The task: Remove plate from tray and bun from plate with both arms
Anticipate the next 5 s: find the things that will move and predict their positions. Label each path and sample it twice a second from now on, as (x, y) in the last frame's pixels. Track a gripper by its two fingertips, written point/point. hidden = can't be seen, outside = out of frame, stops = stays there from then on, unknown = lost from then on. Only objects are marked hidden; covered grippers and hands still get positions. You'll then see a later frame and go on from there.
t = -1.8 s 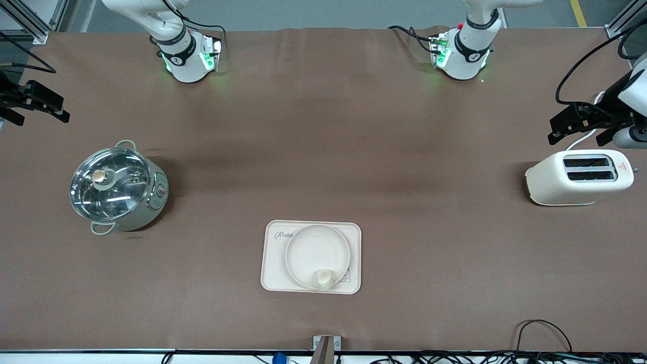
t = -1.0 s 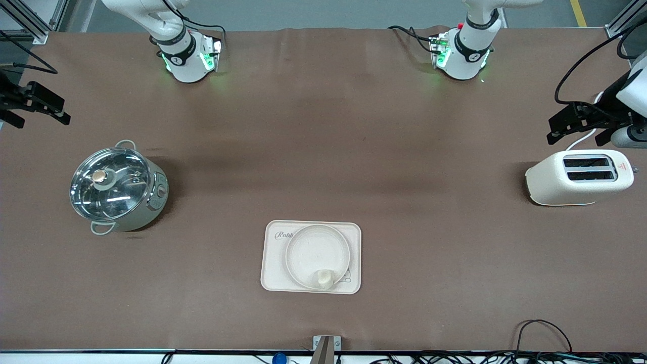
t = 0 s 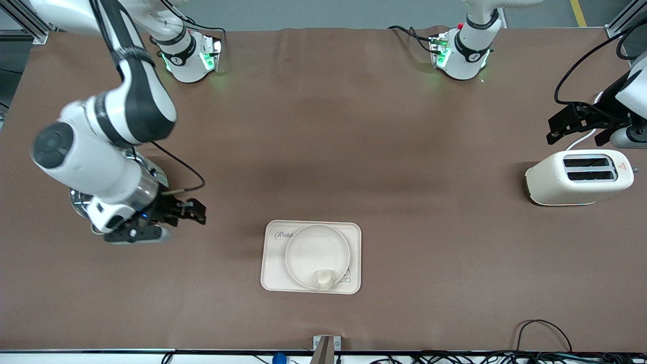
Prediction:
round cream plate: (317, 256) (317, 256) (317, 256) (317, 256) (317, 256) (317, 256) (317, 256) (320, 259) (321, 254) (316, 219) (318, 189)
small white bun: (323, 277) (323, 277) (323, 277) (323, 277) (323, 277) (323, 277) (327, 276) (328, 280) (331, 277) (328, 241) (332, 205)
robot's right gripper: (177, 224)/(204, 222) (245, 257)/(263, 254) (269, 263)/(285, 262) (280, 258)/(293, 257) (284, 257)/(292, 256) (287, 257)/(289, 257) (287, 257)/(289, 257) (288, 259)/(289, 259) (288, 256)/(289, 256) (282, 225)/(284, 225) (289, 195)/(290, 195)

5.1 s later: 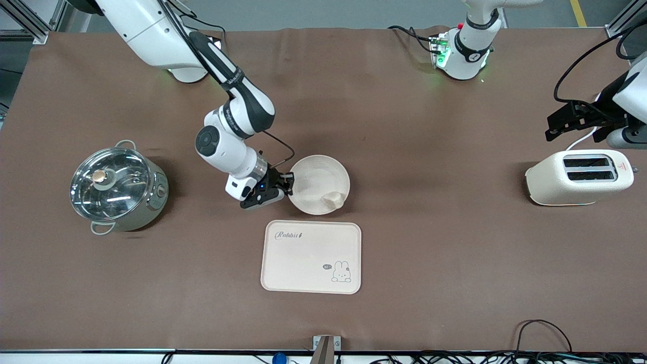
small white bun: (333, 200) (335, 192) (335, 193) (335, 193) (335, 193) hidden hidden hidden hidden (463, 208) (470, 214)
robot's left gripper: (549, 137)/(592, 139) (546, 140)/(589, 141) (527, 137)/(568, 137) (442, 147)/(480, 147) (369, 198)/(398, 190) (332, 204)/(357, 195) (321, 203)/(342, 195) (330, 202)/(334, 201) (348, 199)/(351, 197) (442, 217)/(446, 217) (464, 223)/(476, 224)
robot's right gripper: (289, 194)/(290, 193) (292, 188)/(293, 187) (292, 190)/(295, 189) (277, 199)/(296, 192) (181, 192)/(210, 183) (73, 166)/(111, 161) (29, 143)/(69, 139) stops

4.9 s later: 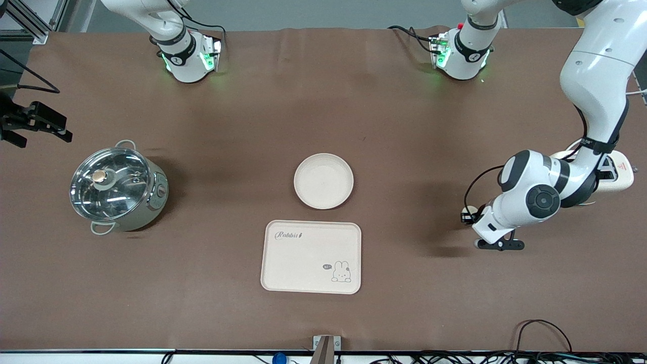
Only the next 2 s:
robot's left gripper: (467, 222)/(475, 222) (466, 228)/(495, 229) (490, 216)/(525, 214) (520, 155)/(562, 152) (535, 134)/(575, 132)

